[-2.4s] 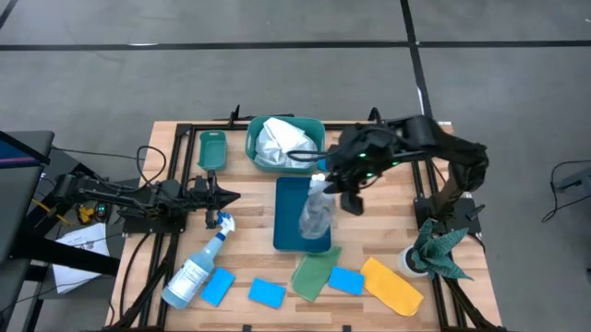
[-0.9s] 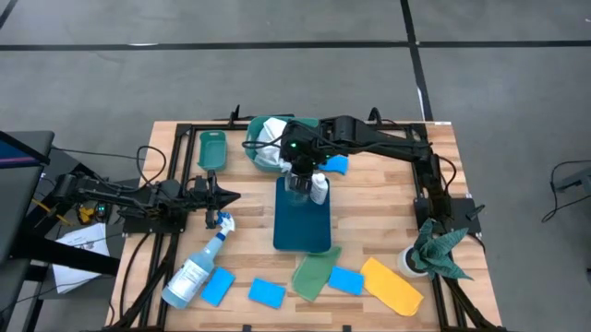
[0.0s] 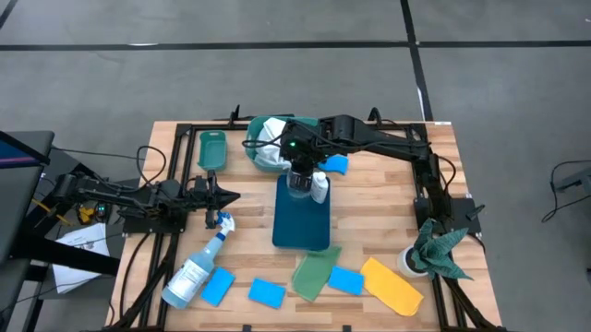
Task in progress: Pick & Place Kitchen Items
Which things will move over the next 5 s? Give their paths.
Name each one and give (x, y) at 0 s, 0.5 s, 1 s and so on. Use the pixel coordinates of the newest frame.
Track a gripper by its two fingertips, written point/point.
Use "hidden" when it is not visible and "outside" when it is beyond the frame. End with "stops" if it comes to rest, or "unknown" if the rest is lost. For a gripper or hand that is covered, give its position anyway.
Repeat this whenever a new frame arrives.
robot's right gripper: (293, 166)/(294, 161) (292, 168)/(294, 161) (296, 161)/(298, 154) (298, 161)/(299, 153) (314, 150)/(315, 141) (318, 153)/(319, 145) (329, 152)/(329, 143) (348, 150)/(348, 141) (352, 153)/(351, 144) (390, 134)/(388, 124) (381, 144)/(379, 135)

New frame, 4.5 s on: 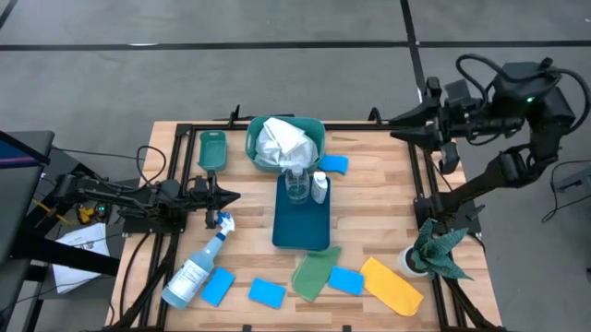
robot's right gripper: (390, 134)/(388, 124) (381, 144)/(379, 135) (381, 153)/(380, 145) (366, 178)/(364, 170) (368, 177)/(366, 169) (373, 173)/(370, 165) (371, 193)/(369, 186) (375, 240)/(374, 233) (383, 281)/(382, 273) (385, 300)/(382, 292) (381, 301)/(378, 293)

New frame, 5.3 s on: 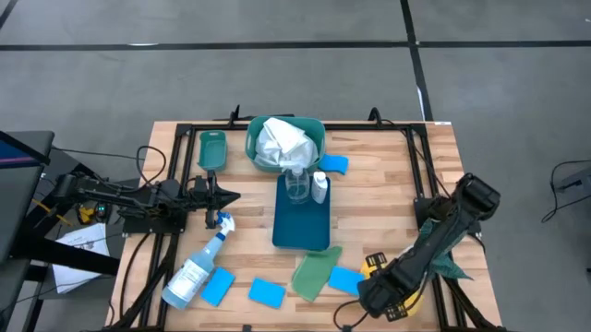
yellow cloth: (391, 287) (391, 287) (391, 287) (391, 288) (390, 286) (389, 259) (388, 231) (386, 196) (382, 164) (371, 149) (356, 131)
blue sponge: (346, 280) (346, 280) (346, 280) (346, 280) (344, 279) (347, 274) (349, 269) stops
robot's right gripper: (381, 295)/(379, 287) (380, 288)/(375, 271) (378, 284)/(374, 268) (374, 280)/(371, 269) (374, 275)/(374, 275) (378, 254)/(378, 254) (377, 225)/(377, 225) (377, 185)/(377, 185) (382, 156)/(382, 156) (376, 144)/(376, 144) (362, 123)/(362, 123)

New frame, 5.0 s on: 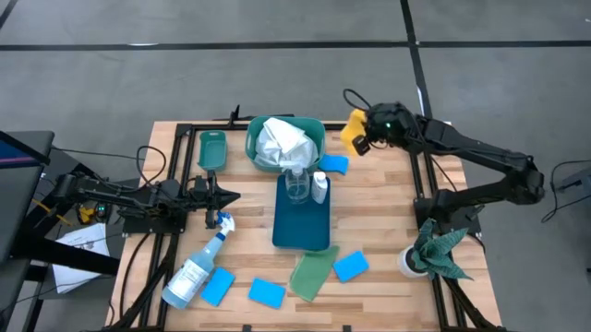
yellow cloth: (356, 131) (338, 126) (325, 126) (318, 125) (311, 129) (307, 127) (307, 126) (308, 129) (309, 133) (309, 137) (307, 138)
robot's right gripper: (362, 123)/(362, 123) (341, 119)/(341, 119) (324, 123)/(324, 123) (315, 123)/(315, 123) (310, 125)/(310, 125) (305, 121)/(305, 121) (303, 122)/(303, 122) (310, 122)/(310, 122) (310, 130)/(310, 130) (307, 138)/(307, 138) (306, 137)/(308, 135)

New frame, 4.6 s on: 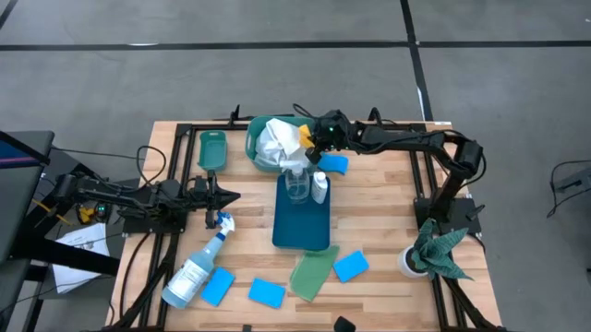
robot's right gripper: (308, 137)/(308, 137) (306, 138)/(308, 134) (302, 133)/(309, 125) (305, 126)/(311, 119) (317, 127)/(322, 119) (324, 140)/(328, 131) (322, 140)/(326, 131) (320, 130)/(324, 121) (327, 112)/(332, 105) (329, 117)/(334, 111) (329, 126)/(333, 118)

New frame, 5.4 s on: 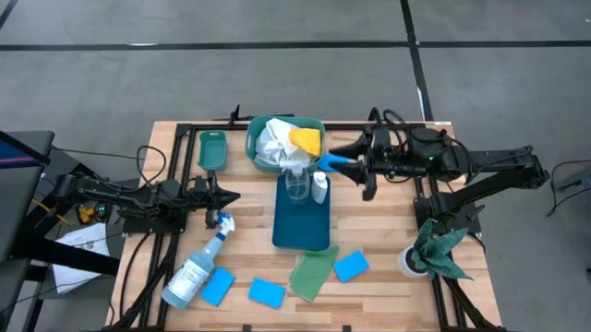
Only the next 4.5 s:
robot's right gripper: (329, 163)/(329, 152) (344, 192)/(341, 183) (350, 229)/(347, 220) (357, 247)/(356, 240) (358, 278)/(356, 265) (358, 275)/(356, 260) (358, 266)/(363, 255) (359, 263)/(366, 255) stops

